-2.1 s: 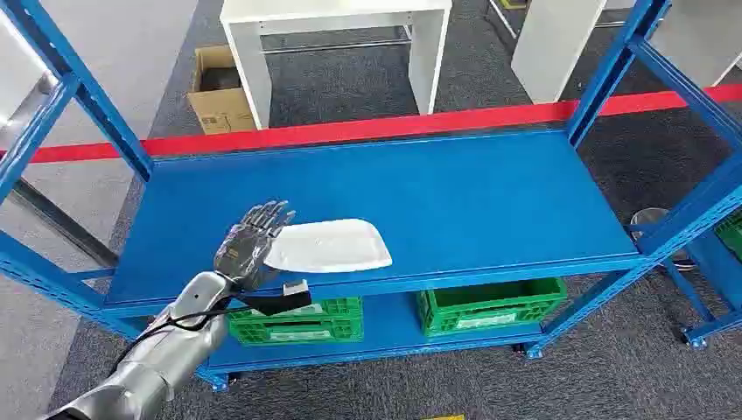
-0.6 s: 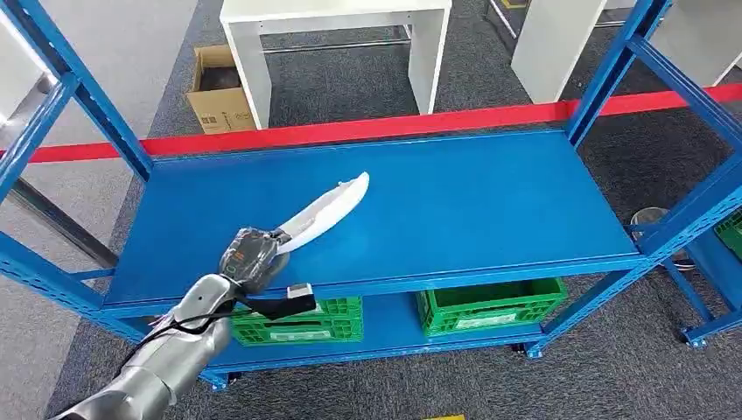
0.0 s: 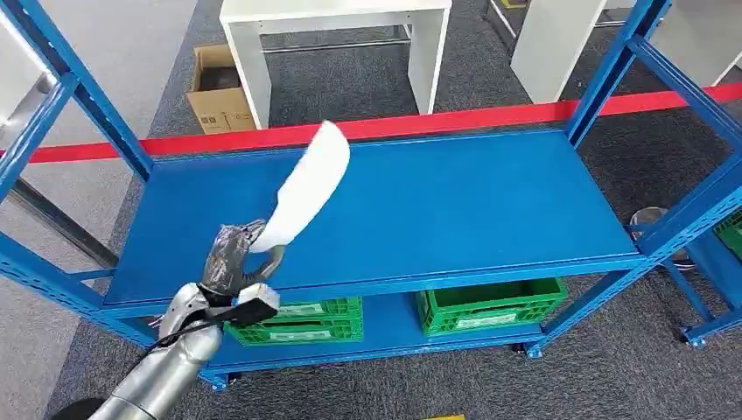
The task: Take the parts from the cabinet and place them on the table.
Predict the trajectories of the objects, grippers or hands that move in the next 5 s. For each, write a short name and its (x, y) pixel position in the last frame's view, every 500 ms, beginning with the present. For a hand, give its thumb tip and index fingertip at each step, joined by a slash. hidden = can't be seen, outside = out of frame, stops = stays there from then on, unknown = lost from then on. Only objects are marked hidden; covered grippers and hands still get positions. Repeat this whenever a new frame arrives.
white side-mirror cover: (304, 191) (279, 159) (269, 171) (303, 180) (320, 183) (340, 185) (369, 183) (383, 186) (401, 207) (417, 207) (434, 207)
left five-fingered robot hand: (281, 246)/(265, 226) (265, 274)/(236, 245) (260, 309)/(221, 269) (280, 317)/(237, 273) (287, 314)/(246, 268) (296, 310)/(258, 263) (315, 304)/(278, 255) (323, 301)/(291, 251) (341, 307)/(311, 255) (354, 307)/(327, 256) (366, 306)/(343, 256)

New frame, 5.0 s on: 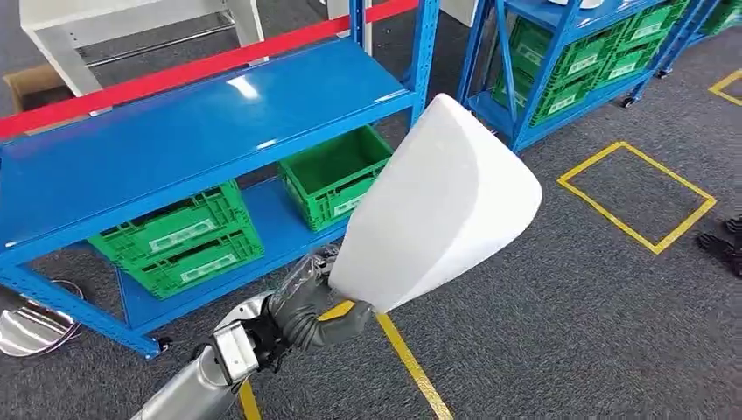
white side-mirror cover: (434, 207) (450, 226) (433, 239) (441, 233) (440, 237) (446, 244) (447, 247) (445, 252) (443, 258) (448, 260) (453, 278)
left five-fingered robot hand: (366, 306)/(343, 256) (373, 326)/(352, 270) (359, 336)/(340, 277) (364, 328)/(345, 273) (363, 334)/(343, 277) (366, 339)/(347, 280) (366, 343)/(346, 281) (363, 349)/(342, 287) (361, 355)/(339, 292) (364, 359)/(341, 296) (370, 364)/(352, 302)

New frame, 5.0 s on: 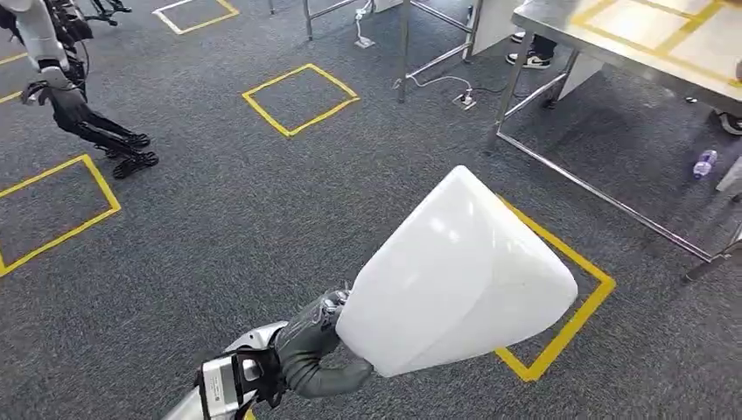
white side-mirror cover: (453, 278) (456, 275) (454, 278) (457, 278) (449, 275) (450, 274) (445, 270) (448, 267) (446, 264) stops
left five-fingered robot hand: (370, 364)/(352, 302) (376, 357)/(359, 298) (374, 357)/(361, 298) (376, 357)/(362, 298) (370, 353)/(356, 296) (372, 353)/(357, 296) (366, 350)/(351, 294) stops

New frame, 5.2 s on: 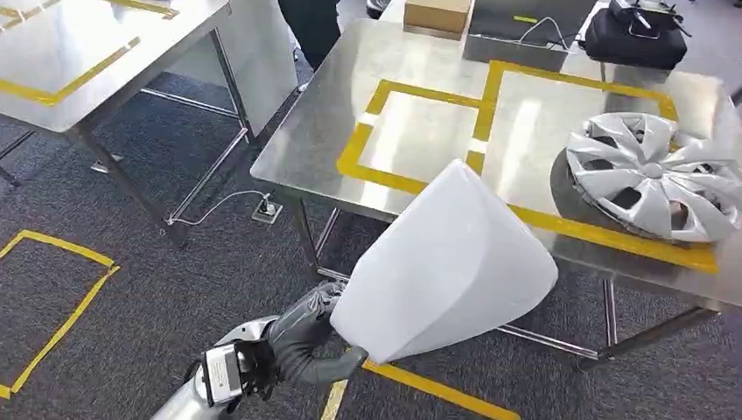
white side-mirror cover: (442, 267) (440, 269) (440, 270) (442, 270) (444, 272) (446, 275) (447, 276) (442, 273) (419, 259) (396, 244) (382, 232)
left five-fingered robot hand: (362, 352)/(348, 291) (361, 353)/(347, 293) (361, 354)/(348, 294) (363, 354)/(349, 294) (365, 355)/(351, 294) (366, 359)/(352, 297) (368, 361)/(352, 299) (367, 360)/(350, 298) (354, 347)/(335, 291) (342, 335)/(321, 284) (333, 324)/(311, 277)

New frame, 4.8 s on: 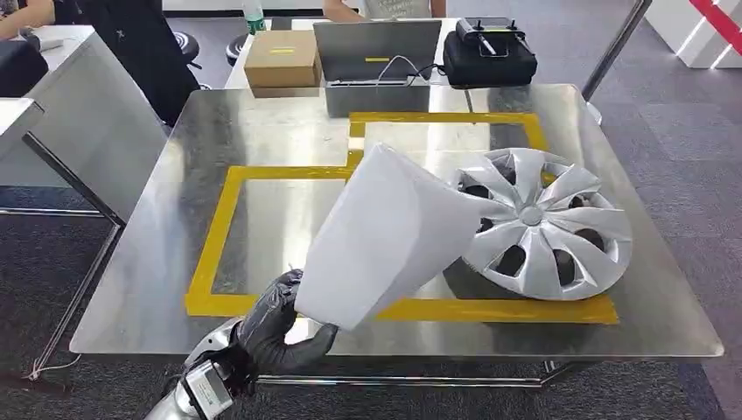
white side-mirror cover: (383, 236) (380, 227) (388, 226) (359, 180) (330, 191) (295, 220) (289, 229) (299, 233) stops
left five-fingered robot hand: (334, 327)/(312, 280) (332, 319)/(311, 274) (339, 297)/(323, 259) (318, 218)/(321, 204) (294, 228)/(298, 213) (264, 256)/(267, 242) (260, 265)/(264, 250) (275, 269)/(264, 216) (249, 281)/(248, 211) (212, 295)/(228, 216) (197, 332)/(226, 243)

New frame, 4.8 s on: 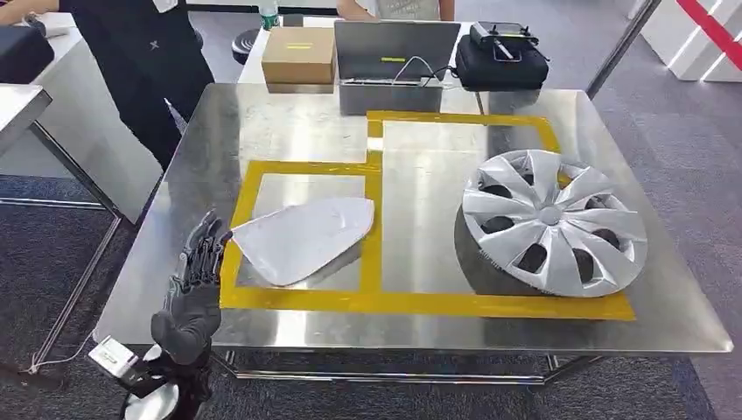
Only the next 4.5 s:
white side-mirror cover: (301, 238) (294, 222) (307, 191) (314, 164) (321, 136) (323, 116) (325, 97) (318, 82) (324, 66) (321, 54)
left five-fingered robot hand: (206, 316)/(230, 233) (182, 357)/(220, 259) (159, 378)/(203, 267) (160, 380)/(206, 266) (161, 382)/(209, 265) (185, 363)/(232, 259) (209, 344)/(255, 254) (217, 335)/(264, 251) (229, 342)/(269, 263) (277, 390)/(279, 346)

